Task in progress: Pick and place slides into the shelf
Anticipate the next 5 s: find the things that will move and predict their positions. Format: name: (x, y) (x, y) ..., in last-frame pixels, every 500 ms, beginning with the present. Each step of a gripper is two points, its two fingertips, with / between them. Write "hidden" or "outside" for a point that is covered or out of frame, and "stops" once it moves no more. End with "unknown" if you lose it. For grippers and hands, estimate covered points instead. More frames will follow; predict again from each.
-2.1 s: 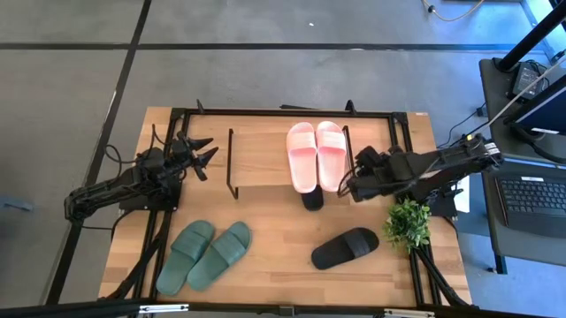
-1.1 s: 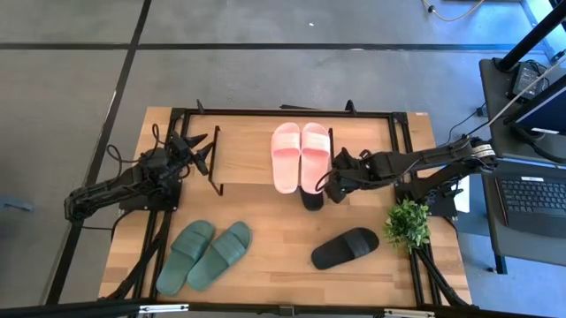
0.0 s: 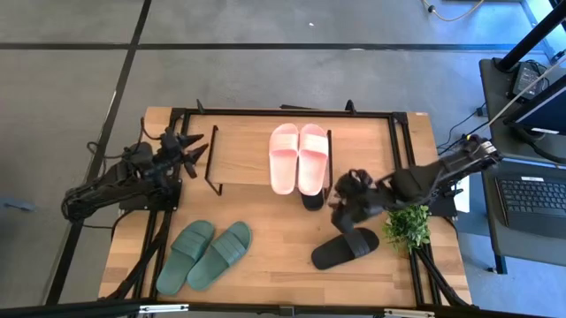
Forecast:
black slide: (345, 248) (345, 248) (345, 248) (345, 248) (345, 248) (345, 247) (344, 248) (322, 254) (291, 256) (285, 235) (285, 226)
robot's left gripper: (204, 136)/(209, 144) (197, 145)/(199, 155) (198, 148)/(198, 158) stops
robot's right gripper: (329, 205)/(333, 197) (334, 245)/(338, 237) (341, 251)/(349, 244) (339, 256)/(347, 251) (350, 248)/(358, 243) (353, 247)/(361, 242) (357, 244)/(358, 244) (344, 255)/(345, 255) (294, 240)/(294, 239) (287, 220)/(287, 220) (286, 212)/(286, 211)

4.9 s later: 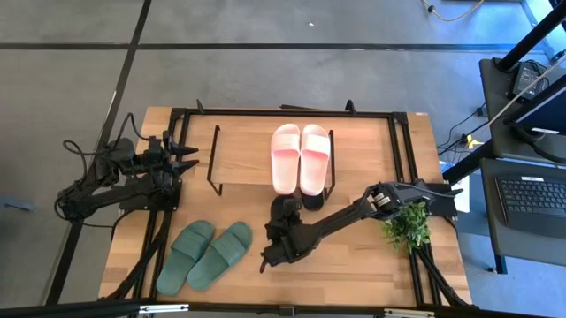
black slide: (285, 226) (285, 223) (286, 223) (286, 223) (285, 222) (283, 209) (282, 187) (282, 179) stops
robot's right gripper: (286, 212)/(286, 212) (287, 214)/(287, 210) (288, 221)/(289, 210) (278, 271)/(280, 254) (282, 279)/(283, 263) (278, 254)/(280, 239) (278, 231)/(282, 217) (283, 234)/(286, 220) (307, 252)/(311, 236) (318, 236)/(323, 222) (316, 233)/(318, 219)

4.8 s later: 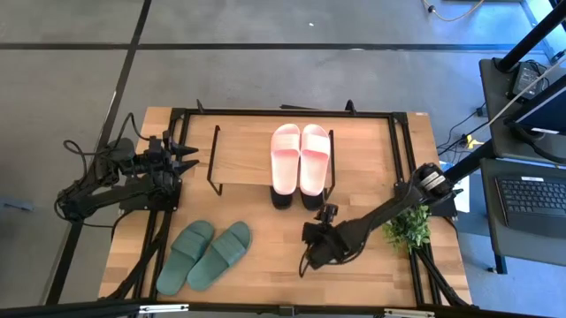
robot's left gripper: (199, 150)/(200, 160) (199, 150)/(200, 160) (199, 150)/(200, 160) (199, 150)/(200, 160) (199, 150)/(200, 160) (199, 150)/(200, 160) (199, 150)/(200, 160) (199, 150)/(199, 160) (198, 151)/(198, 162) (216, 164)/(212, 176) (242, 195)/(240, 208)
robot's right gripper: (311, 234)/(314, 220) (314, 230)/(316, 216) (308, 224)/(310, 210) (300, 229)/(302, 215) (311, 244)/(314, 227) (331, 227)/(336, 211) (342, 213)/(344, 199) (342, 205)/(342, 191) (337, 201)/(337, 186) (335, 190)/(338, 175) (335, 189)/(338, 175)

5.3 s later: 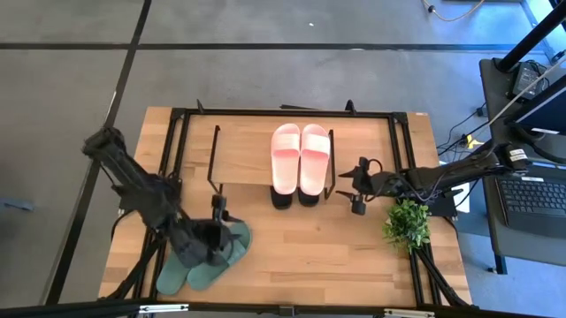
green slide: (219, 255) (219, 255) (219, 255) (219, 255) (219, 255) (221, 254) (223, 252) (233, 244) (249, 226) (259, 209) (260, 193)
robot's left gripper: (244, 221)/(242, 233) (231, 240)/(229, 252) (225, 248)/(223, 259) (223, 250)/(220, 262) (225, 247)/(222, 258) (230, 241)/(228, 251) (231, 242)/(229, 252) (237, 238)/(237, 239) (253, 211)/(253, 212) (260, 199)/(260, 199) (261, 188)/(261, 188)

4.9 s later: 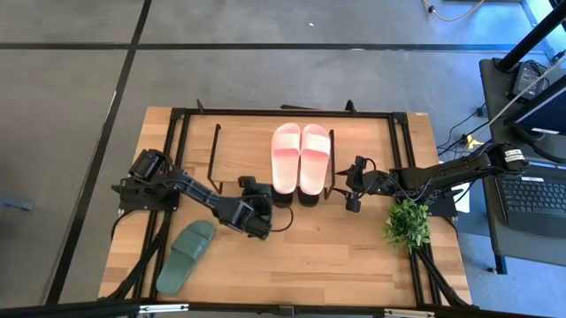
green slide: (260, 194) (262, 190) (265, 188) (265, 188) (265, 188) (265, 192) (265, 188) (264, 181) (263, 176) stops
robot's left gripper: (261, 190)/(261, 190) (263, 184)/(263, 184) (268, 183)/(268, 183) (270, 182)/(270, 184) (270, 182)/(271, 187) (270, 202)/(271, 214) (271, 244)/(271, 256) (271, 234)/(273, 246) (268, 216)/(270, 227) (269, 207)/(272, 217) (261, 211)/(262, 223)

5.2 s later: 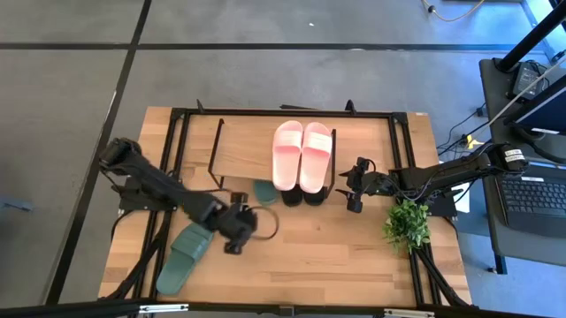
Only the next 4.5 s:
green slide: (185, 257) (185, 257) (185, 257) (184, 255) (184, 254) (186, 254) (193, 253) (224, 245) (237, 223) (240, 211)
robot's left gripper: (252, 218)/(250, 231) (221, 240)/(217, 252) (193, 252)/(190, 265) (187, 241)/(185, 253) (187, 239)/(185, 251) (190, 238)/(188, 249) (192, 242)/(192, 242) (221, 226)/(221, 226) (236, 207)/(236, 207) (240, 197)/(240, 197)

